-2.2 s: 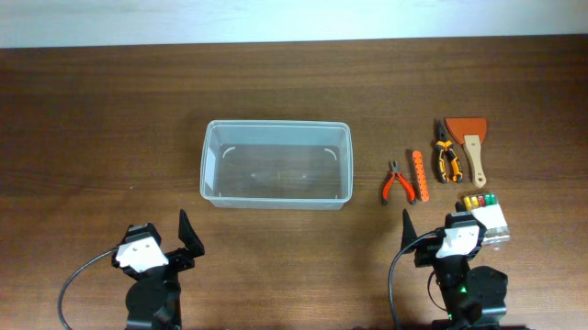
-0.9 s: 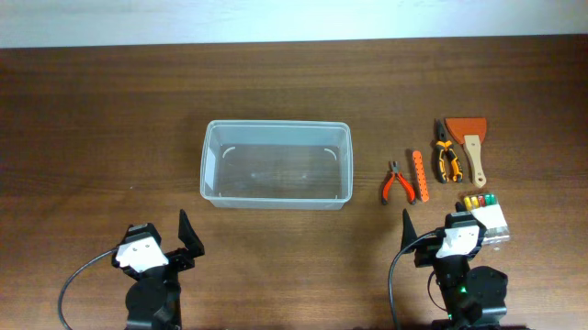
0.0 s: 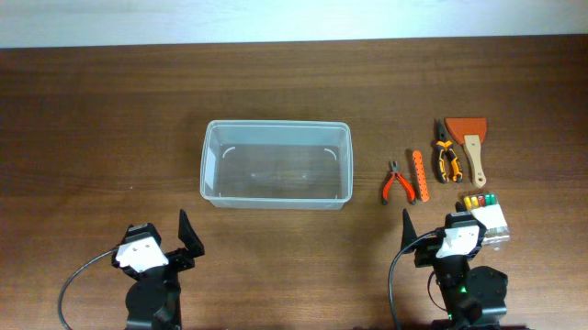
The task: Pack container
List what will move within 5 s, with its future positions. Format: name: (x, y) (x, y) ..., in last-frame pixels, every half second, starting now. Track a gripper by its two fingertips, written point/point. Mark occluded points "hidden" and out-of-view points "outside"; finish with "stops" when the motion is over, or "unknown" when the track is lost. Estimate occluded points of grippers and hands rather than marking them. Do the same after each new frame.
orange socket rail: (421, 176) (421, 176) (421, 176) (421, 176) (421, 176) (421, 176) (421, 176) (421, 176) (421, 176) (423, 168) (431, 125)
robot's right gripper: (407, 211)/(455, 204) (407, 211)/(455, 204) (424, 194)/(475, 194) (438, 140)/(495, 138) (415, 137)/(458, 134) (412, 155)/(432, 153) (417, 159)/(437, 157) (412, 172)/(431, 171) (410, 174)/(427, 172) (418, 171)/(419, 171) (427, 122)/(429, 122)

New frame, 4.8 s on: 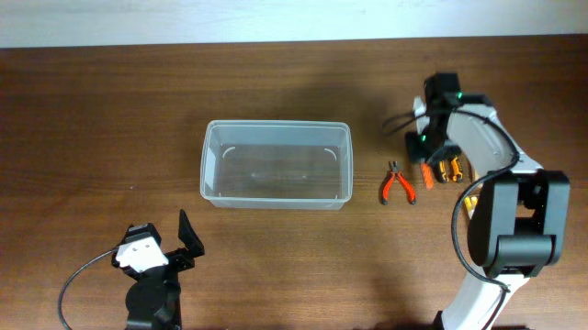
orange socket rail: (424, 163) (398, 103) (325, 122) (296, 162) (292, 173) (289, 177) stops
small red-handled cutters: (398, 184) (398, 184) (398, 184) (398, 184) (398, 184) (398, 184) (398, 184) (398, 184) (397, 184) (396, 183) (408, 113)
robot's right gripper: (421, 158)/(422, 158) (401, 66)/(403, 65) (303, 128)/(303, 125) (284, 169)/(284, 167) (284, 187)/(285, 162) (293, 153)/(309, 128) (398, 121)/(429, 113) (396, 174)/(422, 167) (400, 191)/(414, 187) (404, 187)/(406, 186) (417, 123)/(418, 123)

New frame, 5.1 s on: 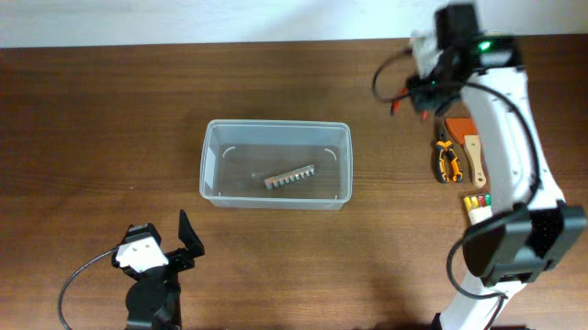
small red-handled cutters: (412, 95) (332, 97) (301, 145) (291, 164) (281, 179) (273, 192) stops
yellow and black long-nose pliers: (447, 154) (447, 154) (447, 154) (447, 154) (447, 154) (447, 154) (447, 154) (447, 154) (447, 154) (447, 154) (450, 134)
robot's right gripper: (421, 93)/(422, 93) (329, 95)/(329, 94) (300, 137)/(300, 137) (290, 162)/(290, 162) (283, 181)/(283, 153) (314, 138)/(330, 106) (438, 111)/(468, 101) (439, 142)/(461, 140) (429, 166)/(445, 165) (428, 169)/(439, 168) (435, 168)/(436, 168)

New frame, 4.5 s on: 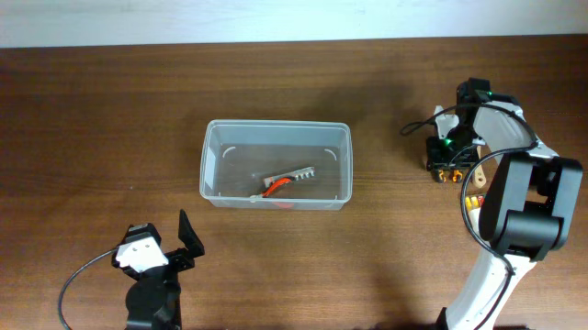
yellow and black long-nose pliers: (447, 154) (450, 134) (454, 115) (341, 54) (261, 141) (259, 165) (262, 164) stops
robot's right gripper: (428, 169)/(439, 168) (435, 168)/(436, 168) (441, 127)/(443, 126) (343, 86)/(344, 84) (278, 157)/(278, 155) (278, 173)/(278, 171) (287, 172)/(290, 149) (393, 84)/(435, 58) (502, 111)/(546, 109) (476, 156)/(512, 157) (466, 168)/(491, 167)

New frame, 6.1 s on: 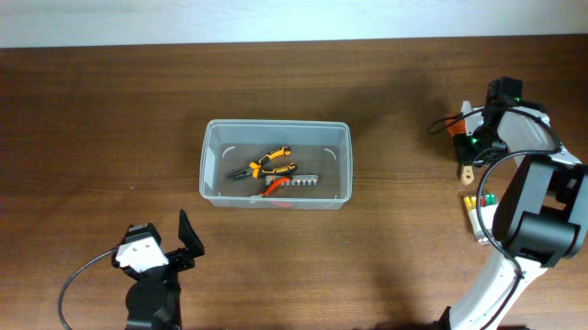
orange scraper with wooden handle: (466, 145) (461, 145) (462, 85) (374, 84) (284, 117) (284, 163) (278, 170) stops
robot's right gripper: (461, 161)/(469, 160) (464, 160)/(466, 160) (471, 107)/(473, 107) (386, 58)/(389, 56) (306, 130)/(307, 127) (306, 175)/(306, 172) (300, 188)/(308, 156) (334, 111)/(364, 83) (441, 92)/(489, 88) (494, 152)/(550, 159) (476, 196)/(523, 194)

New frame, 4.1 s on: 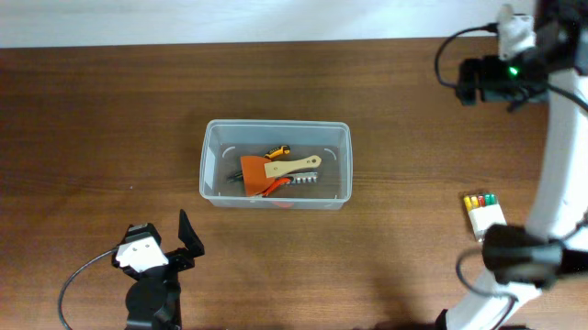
clear pack of colored screwdrivers: (487, 219) (487, 219) (487, 219) (487, 219) (486, 219) (485, 216) (486, 179) (435, 122) (329, 114) (313, 150) (309, 172)
robot's right gripper: (458, 92)/(512, 90) (488, 165)/(540, 173) (476, 199)/(523, 195) (466, 206)/(509, 201) (458, 215)/(499, 213) (462, 214)/(493, 213) (482, 176)/(506, 177) (426, 84)/(452, 75) (302, 102)/(321, 84) (289, 147)/(301, 127) (290, 176)/(298, 156)

